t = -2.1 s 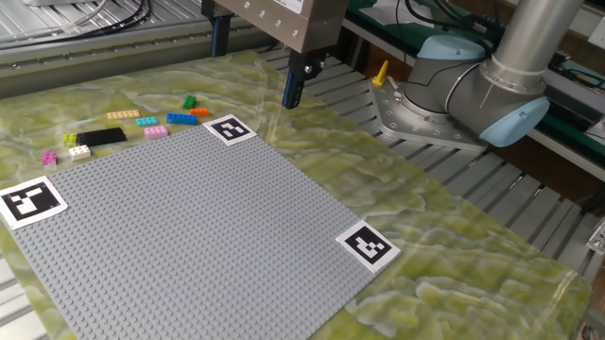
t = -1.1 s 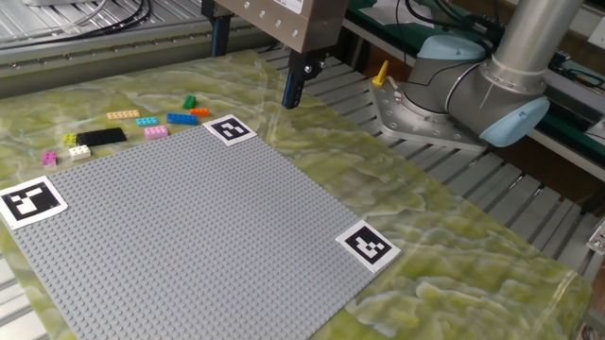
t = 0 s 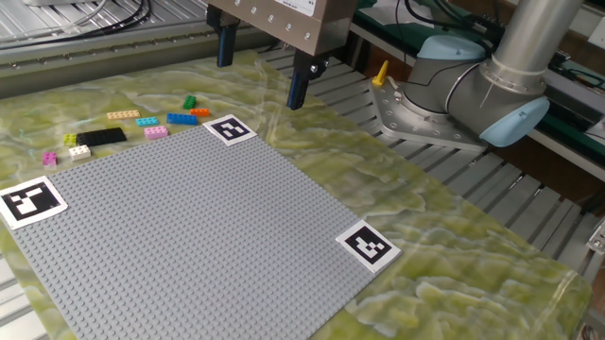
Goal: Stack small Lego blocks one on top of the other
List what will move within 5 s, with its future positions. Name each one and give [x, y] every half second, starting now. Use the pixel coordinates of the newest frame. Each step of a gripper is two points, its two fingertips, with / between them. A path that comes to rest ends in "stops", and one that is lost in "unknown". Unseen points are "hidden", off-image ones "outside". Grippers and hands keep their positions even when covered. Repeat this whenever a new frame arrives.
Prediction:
robot gripper: [224, 65]/[294, 108] [229, 70]/[283, 103] [231, 76]/[264, 99] [226, 81]/[242, 90] [225, 83]/[235, 88] [228, 86]/[239, 91] [230, 89]/[241, 95] [234, 89]/[246, 97] [235, 81]/[255, 93] [240, 79]/[260, 92] [241, 75]/[271, 90]

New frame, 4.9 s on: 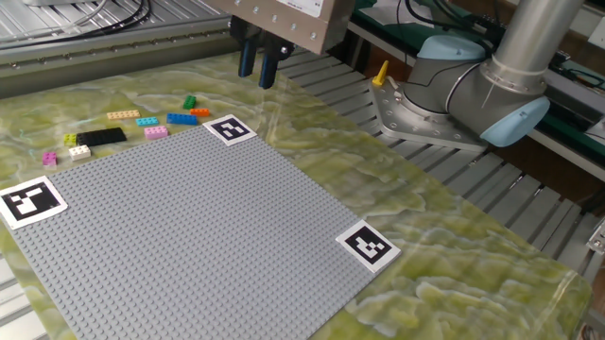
robot gripper: [244, 76]/[265, 88] [231, 72]/[298, 97] [221, 67]/[295, 101] [229, 70]/[281, 96] [240, 74]/[271, 91] [250, 81]/[272, 90] [255, 88]/[280, 94] [248, 91]/[273, 95] [226, 91]/[250, 95] [220, 95]/[259, 100] [232, 102]/[259, 104]

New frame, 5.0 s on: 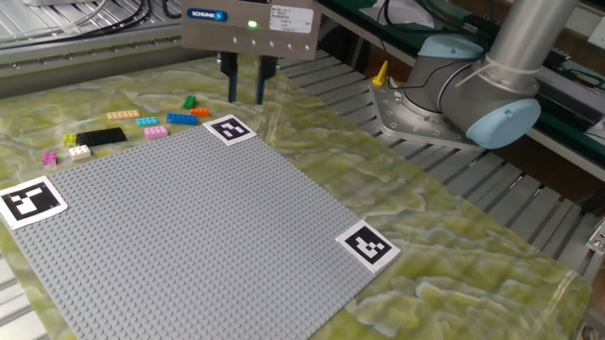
robot gripper: [232, 102]/[259, 104] [215, 94]/[237, 97] [194, 84]/[215, 89] [183, 80]/[205, 85] [176, 80]/[202, 85] [171, 80]/[199, 85] [166, 91]/[198, 99] [161, 98]/[196, 107] [153, 98]/[185, 107] stops

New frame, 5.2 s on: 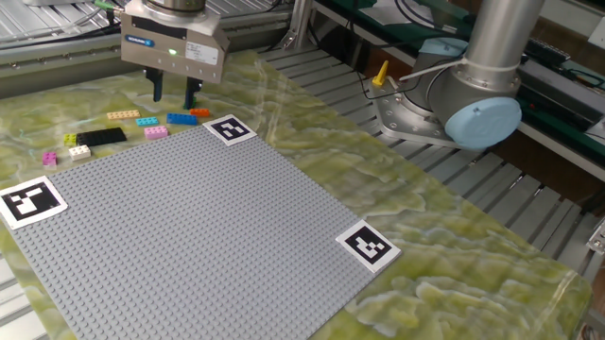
robot gripper: [157, 101]/[188, 109] [163, 103]/[194, 110] [164, 104]/[194, 112] [168, 107]/[198, 114] [169, 106]/[199, 114] [170, 105]/[200, 113] [164, 107]/[203, 117] [161, 109]/[203, 119] stops

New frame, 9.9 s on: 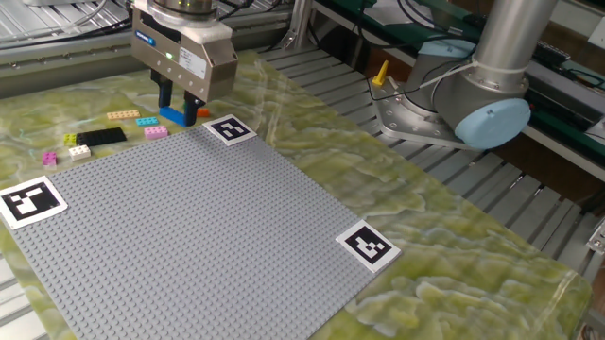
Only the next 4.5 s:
long blue Lego brick: [173, 116] [161, 115] [157, 120] [161, 140] [164, 161] [171, 173] [164, 177] [170, 198] [166, 222] [148, 233]
robot gripper: [163, 109]/[189, 126] [152, 108]/[177, 126] [148, 112]/[174, 130] [152, 131]/[178, 151] [156, 151]/[181, 172] [161, 163]/[188, 186] [154, 166]/[181, 190] [162, 186]/[188, 213] [158, 210]/[184, 239] [141, 219]/[165, 250]

